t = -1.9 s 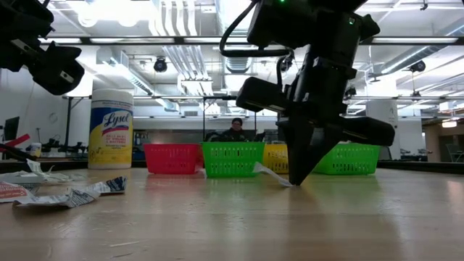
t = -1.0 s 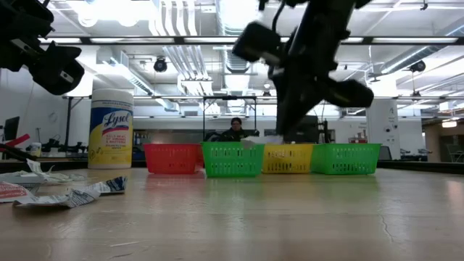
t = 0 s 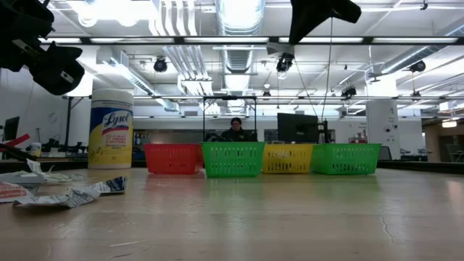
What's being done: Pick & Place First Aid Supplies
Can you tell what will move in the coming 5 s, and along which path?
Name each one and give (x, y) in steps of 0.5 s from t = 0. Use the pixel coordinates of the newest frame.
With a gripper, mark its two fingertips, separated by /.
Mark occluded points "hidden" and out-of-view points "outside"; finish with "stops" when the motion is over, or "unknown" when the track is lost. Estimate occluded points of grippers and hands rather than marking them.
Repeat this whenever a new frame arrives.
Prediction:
white paper packet: (280, 49) (285, 72) (282, 96) (273, 125) (275, 138) (277, 145) (279, 152) stops
robot's left gripper: (76, 58)/(50, 37) (76, 58)/(51, 37) (76, 58)/(51, 37) (83, 61)/(61, 42) (87, 63)/(68, 45) (90, 65)/(73, 47) (91, 64)/(74, 47) (91, 63)/(74, 45) (94, 34)/(77, 10) (94, 7)/outside outside
robot's right gripper: (291, 44)/(291, 44) (292, 64)/(292, 64) (289, 87)/(289, 87) (277, 117)/(277, 117) (277, 131)/(277, 131) (281, 139)/(281, 139) (282, 145)/(282, 145) (281, 138)/(286, 138) (280, 103)/(285, 105) (290, 67)/(293, 69) (302, 63)/(306, 65)

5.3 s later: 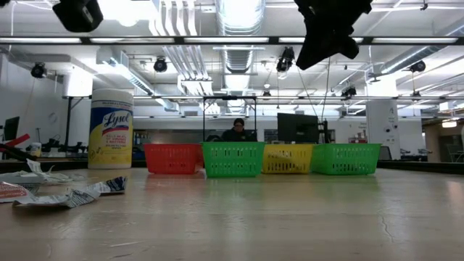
navy and white packet: (107, 186) (107, 186) (107, 186) (107, 186) (107, 186) (107, 186) (107, 186) (110, 186) (125, 181) (155, 152) (192, 110)
robot's left gripper: outside outside (138, 4)/outside (123, 90)/(112, 67) (114, 141)/(99, 136) (127, 143)/(116, 143) (124, 174)/(111, 183) (125, 173)/(116, 179) (131, 174)/(130, 175) (151, 155)/(151, 155) (198, 78)/(198, 78)
robot's right gripper: (298, 66)/(301, 68) (299, 58)/(301, 61) (301, 50)/(303, 53) (301, 50)/(303, 53) (301, 51)/(303, 54) (301, 51)/(303, 54) (302, 52)/(304, 54) (304, 57)/(306, 60) (307, 65)/(308, 67) (307, 65)/(309, 67) (309, 60)/(311, 64)

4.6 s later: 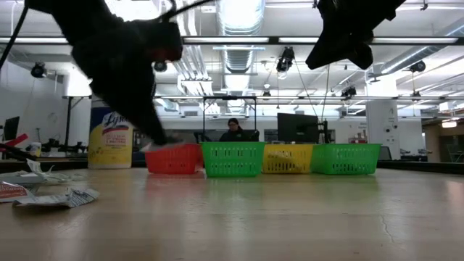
navy and white packet: (162, 144) (202, 98) (235, 60) (240, 56) (241, 55) (241, 56) (241, 57) (241, 59) (241, 60) (230, 65) (231, 69)
robot's left gripper: (164, 135)/(164, 135) (207, 67)/(207, 67) (225, 60)/(225, 60) (231, 52)/(231, 52) (231, 50)/(231, 50) (230, 51)/(230, 51) (230, 51)/(230, 51) (230, 51)/(230, 51) (229, 52)/(231, 51) (211, 56)/(222, 55) (215, 58)/(226, 57)
robot's right gripper: (307, 64)/(309, 67) (307, 55)/(308, 59) (276, 48)/(277, 52) (261, 36)/(266, 48) (256, 38)/(262, 53) (241, 43)/(247, 59) (236, 47)/(240, 57) (239, 53)/(239, 53) (240, 55)/(240, 55) (245, 66)/(245, 66) (255, 82)/(255, 82)

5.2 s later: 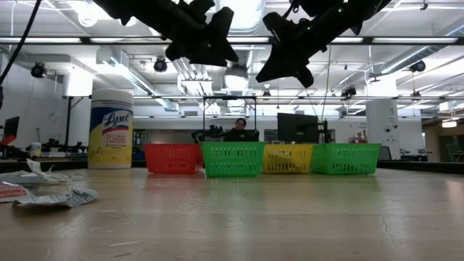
navy and white packet: (236, 71) (235, 150) (235, 167) stops
robot's left gripper: (220, 58)/(231, 54) (233, 55)/(243, 49) (211, 75)/(220, 73) (181, 82)/(189, 80) (157, 80)/(164, 77) (151, 80)/(158, 75) stops
robot's right gripper: (256, 80)/(256, 80) (275, 59)/(275, 59) (273, 64)/(273, 64) (245, 80)/(245, 80) (232, 107)/(231, 108) (234, 126)/(232, 128) (232, 140)/(228, 141) (234, 156)/(229, 157) (236, 168)/(232, 168) (239, 171)/(236, 172) (238, 171)/(237, 172)

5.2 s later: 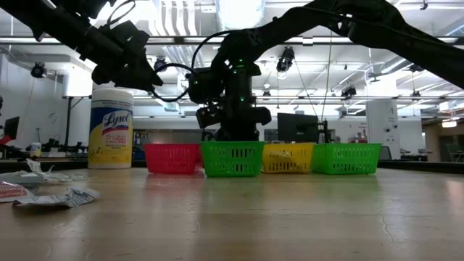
navy and white packet: (232, 167) (229, 141) (251, 113) (270, 130) (277, 143) (281, 152) (282, 156) stops
robot's left gripper: (151, 82)/(158, 78) (151, 82)/(158, 78) (151, 82)/(158, 78) (151, 82)/(158, 78) (151, 82)/(158, 78) (151, 82)/(158, 78) (151, 82)/(158, 78) (151, 82)/(158, 78) (157, 83)/(162, 74) (157, 78)/(159, 66) (140, 60)/(136, 41)
robot's right gripper: (237, 171)/(237, 171) (229, 137)/(229, 137) (253, 110)/(253, 110) (272, 123)/(272, 123) (284, 146)/(284, 146) (282, 148)/(282, 148) (289, 141)/(289, 141) (285, 96)/(287, 98) (276, 37)/(280, 44) outside/(241, 0) (250, 7)/(251, 18)

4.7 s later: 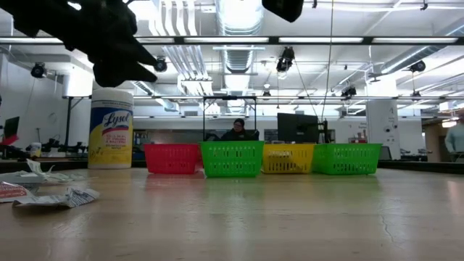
crumpled printed white packet: (57, 198) (57, 198) (57, 198) (57, 198) (57, 198) (57, 198) (57, 198) (57, 198) (57, 198) (60, 201) (67, 204)
robot's left gripper: (153, 72)/(153, 58) (135, 47)/(130, 26) (139, 25)/(134, 1) (162, 24)/outside (173, 40)/(181, 14) (132, 82)/(141, 57) (95, 120)/(109, 104) (62, 151)/(90, 143) (81, 154)/(112, 143) (68, 191)/(102, 185) (86, 197)/(102, 194)
robot's right gripper: outside (251, 18)/(252, 27) outside/(281, 4) outside outside outside/(383, 3) (388, 1)/(383, 7) stops

